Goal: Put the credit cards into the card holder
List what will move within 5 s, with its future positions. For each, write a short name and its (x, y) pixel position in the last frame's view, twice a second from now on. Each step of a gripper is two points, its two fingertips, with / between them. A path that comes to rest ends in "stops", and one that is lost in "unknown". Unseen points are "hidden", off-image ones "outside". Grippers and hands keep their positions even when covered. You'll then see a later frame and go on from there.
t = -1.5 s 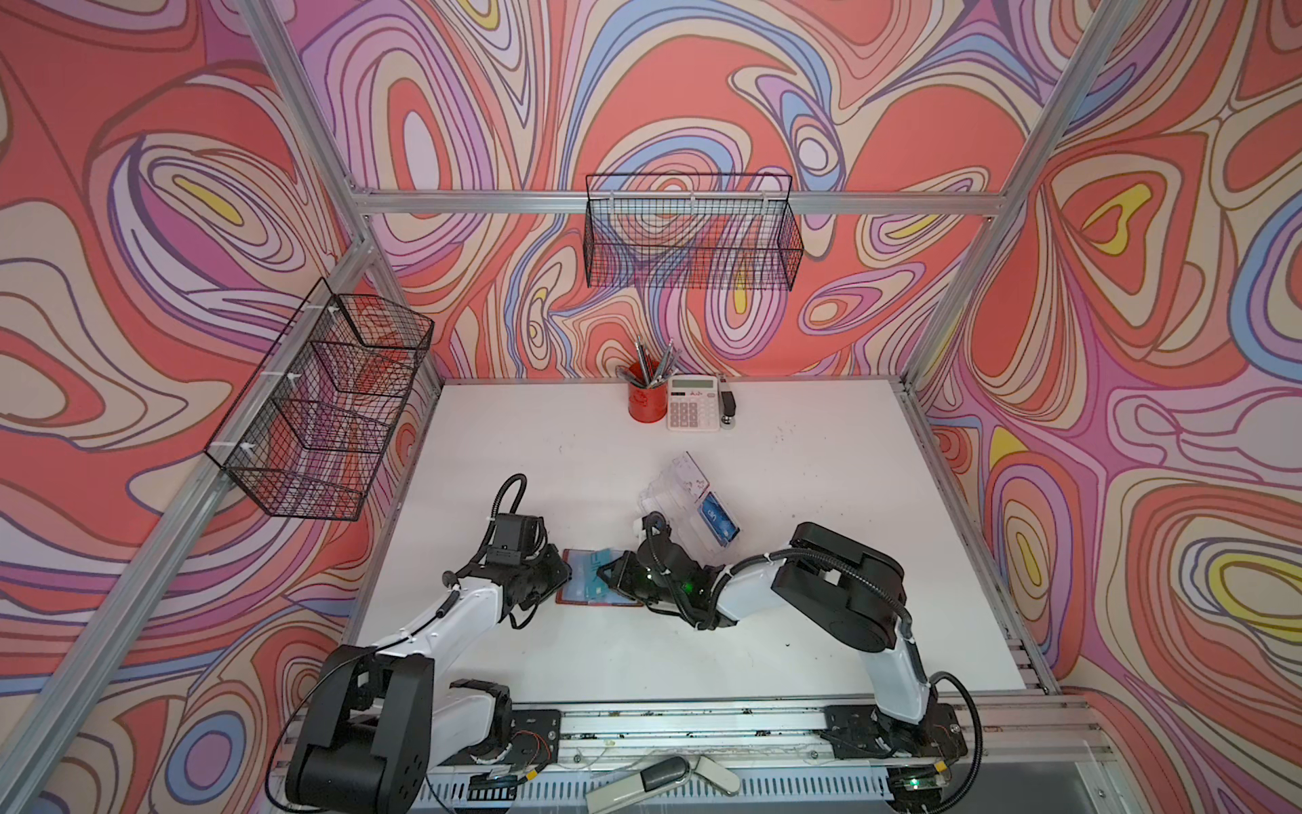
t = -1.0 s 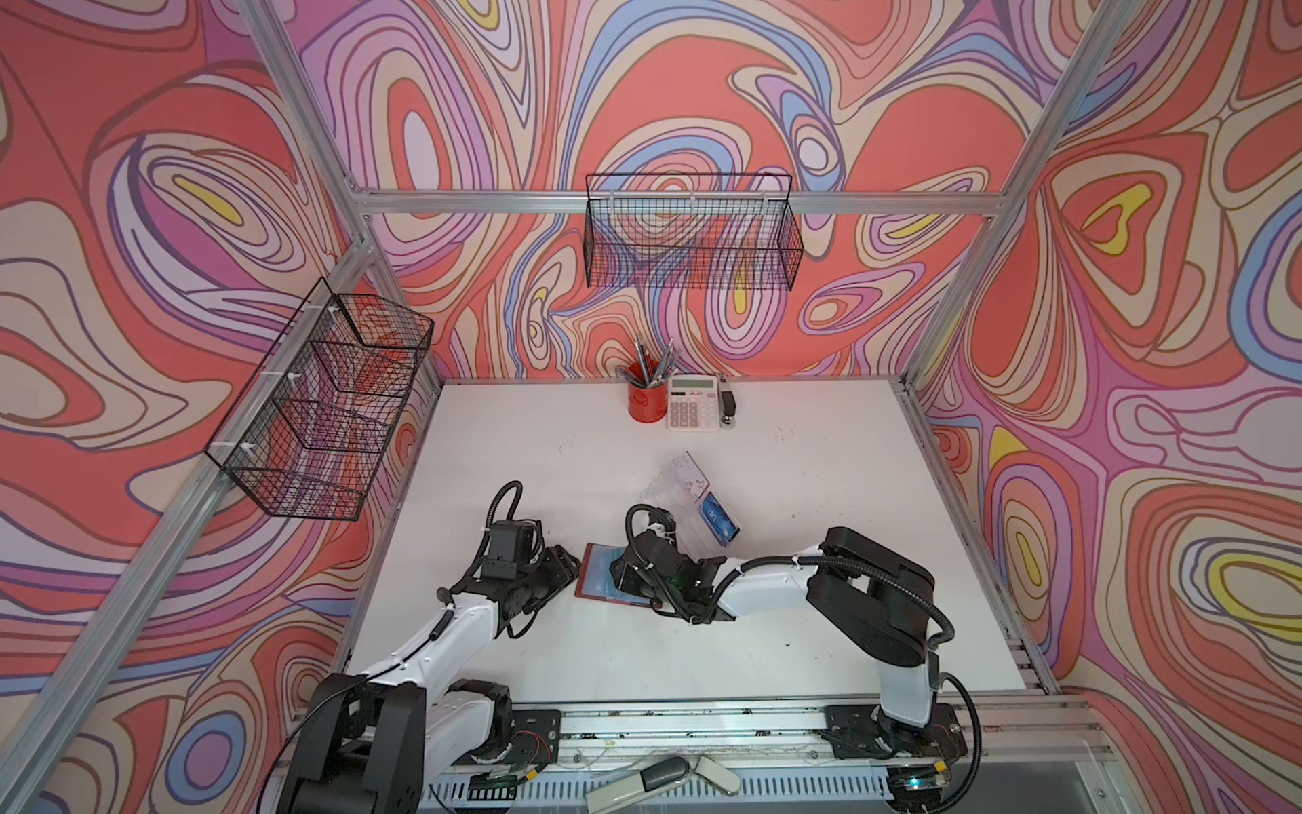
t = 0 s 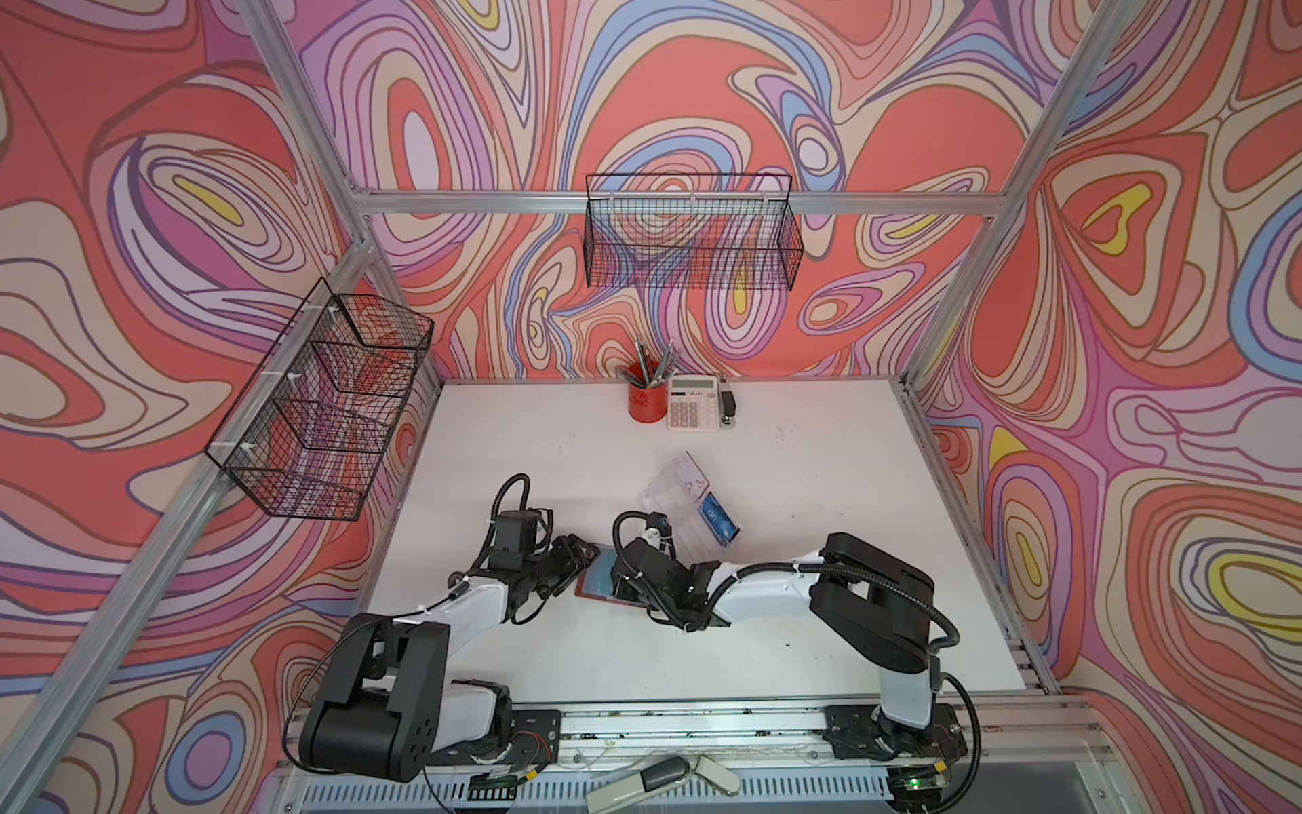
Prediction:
right gripper: (614, 580)/(618, 592) (608, 580)/(612, 593) (615, 567)/(620, 589) (640, 549)/(646, 583) (647, 557)/(652, 591) (632, 569)/(636, 597) (625, 572)/(630, 598) (618, 569)/(624, 594) (606, 560)/(614, 578) stops

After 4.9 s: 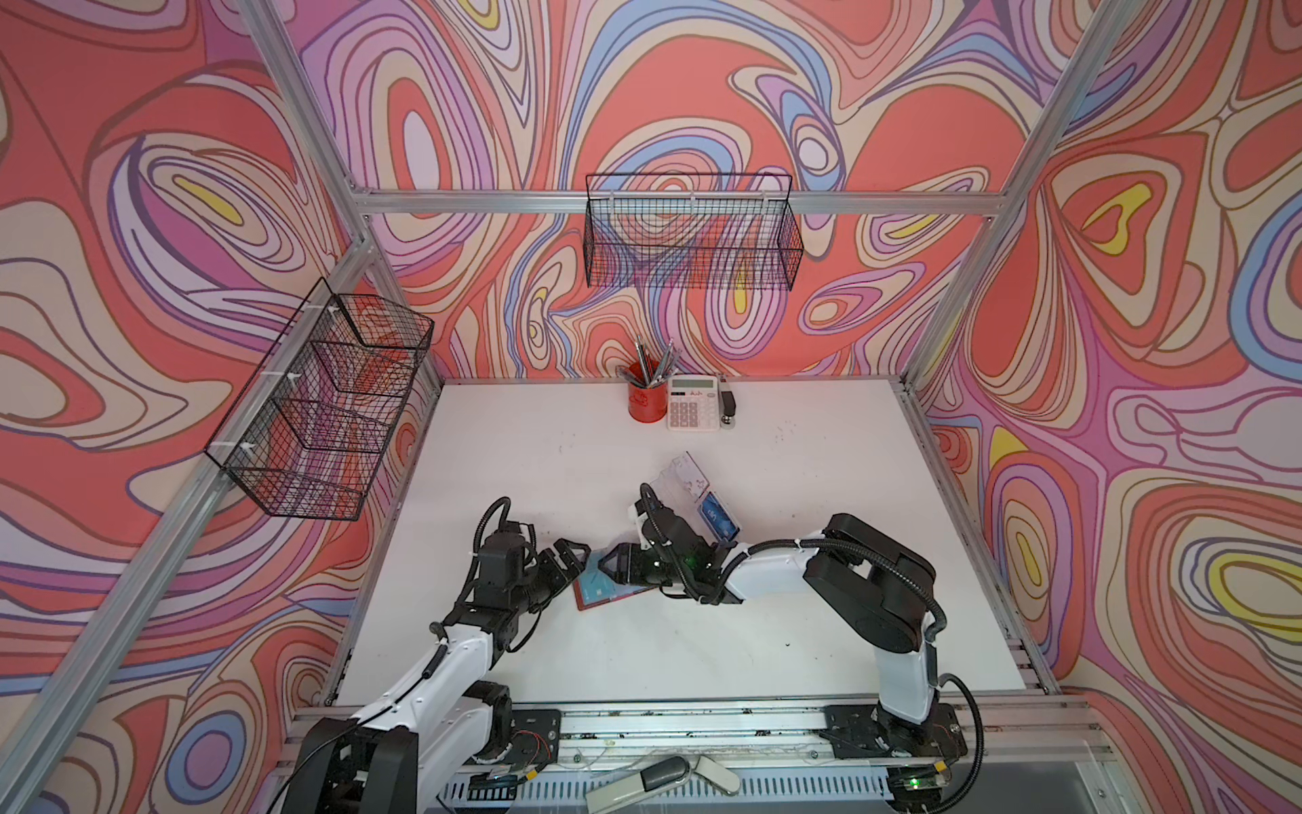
right gripper: (600, 562)/(610, 578) (596, 559)/(607, 576) (592, 555)/(604, 575) (638, 531)/(649, 551) (759, 475)/(768, 494) (768, 462)/(781, 484) (733, 490)/(747, 509) (713, 510)/(727, 528) (710, 519)/(722, 536) stops

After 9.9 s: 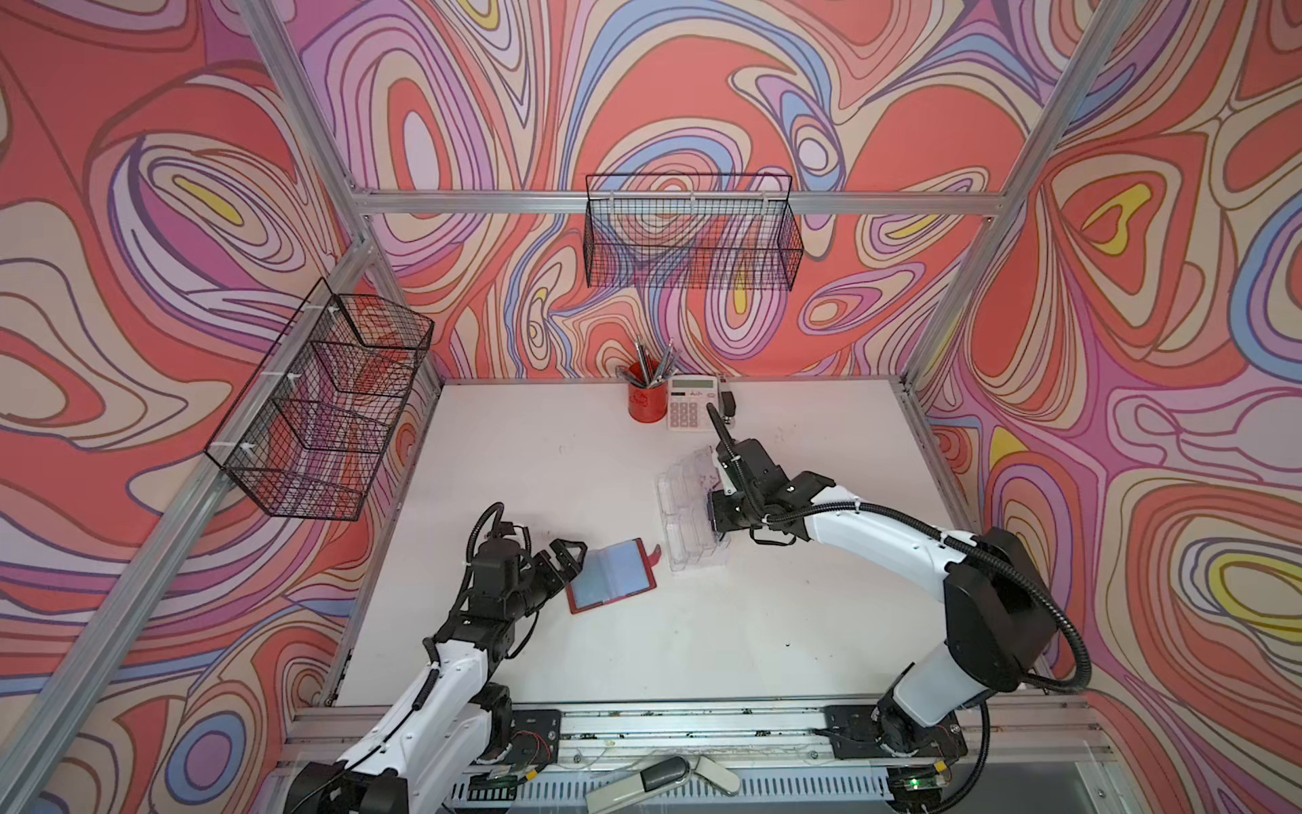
yellow card: hidden hidden hidden hidden (718, 509) (738, 480) (666, 529) (618, 560) (610, 565) stops
right gripper: (712, 505)/(718, 529) (705, 505)/(713, 521) (700, 505)/(707, 514) (704, 501)/(708, 507) (722, 495)/(724, 503) (745, 466)/(747, 474) (671, 513)/(673, 521) (623, 544)/(625, 552) (615, 549)/(617, 557) stops

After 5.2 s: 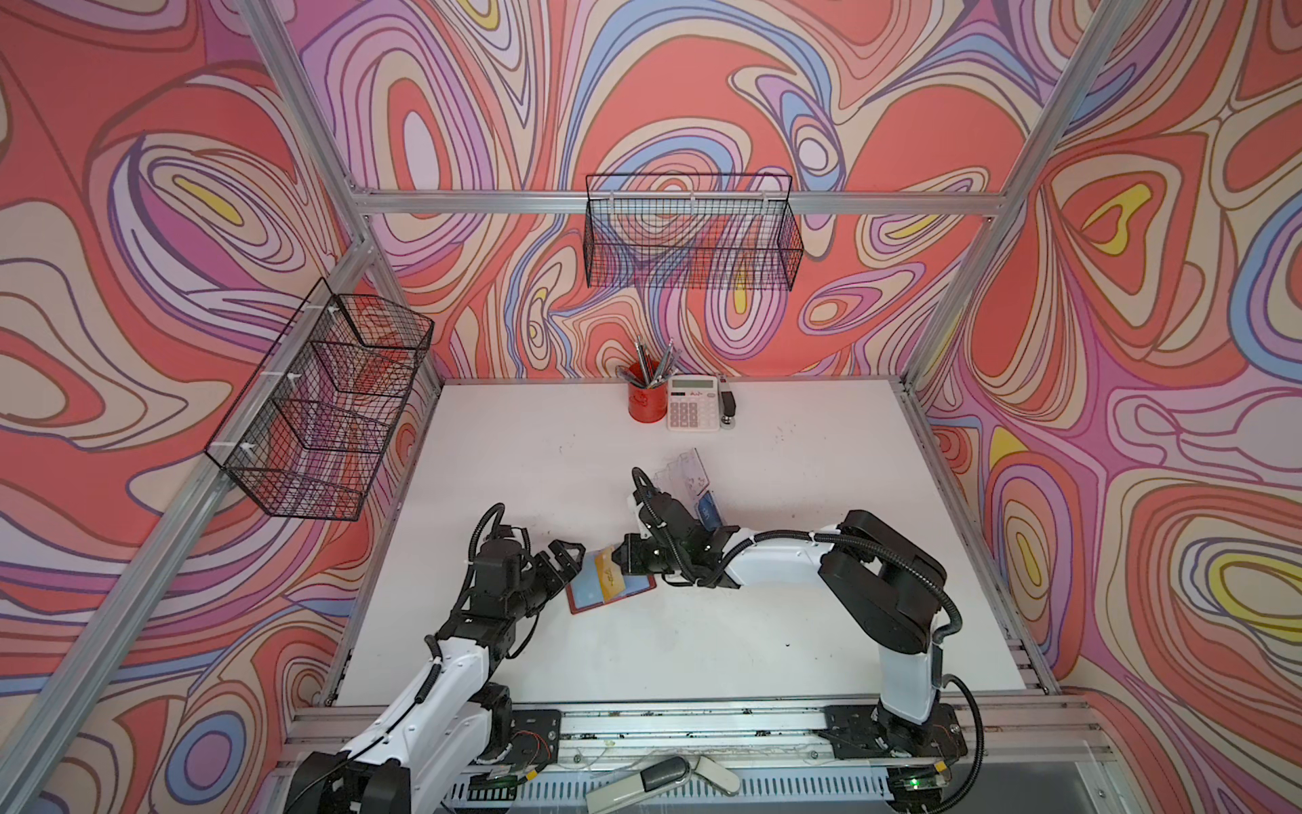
right gripper: (612, 556)/(614, 562) (613, 556)/(615, 562) (614, 556)/(616, 562) (614, 556)/(616, 562) (610, 560)/(612, 566) (603, 565)/(605, 571) (602, 569)/(604, 575) (613, 571)/(615, 579) (621, 573)/(623, 583) (608, 577)/(612, 585) (598, 576)/(602, 585)

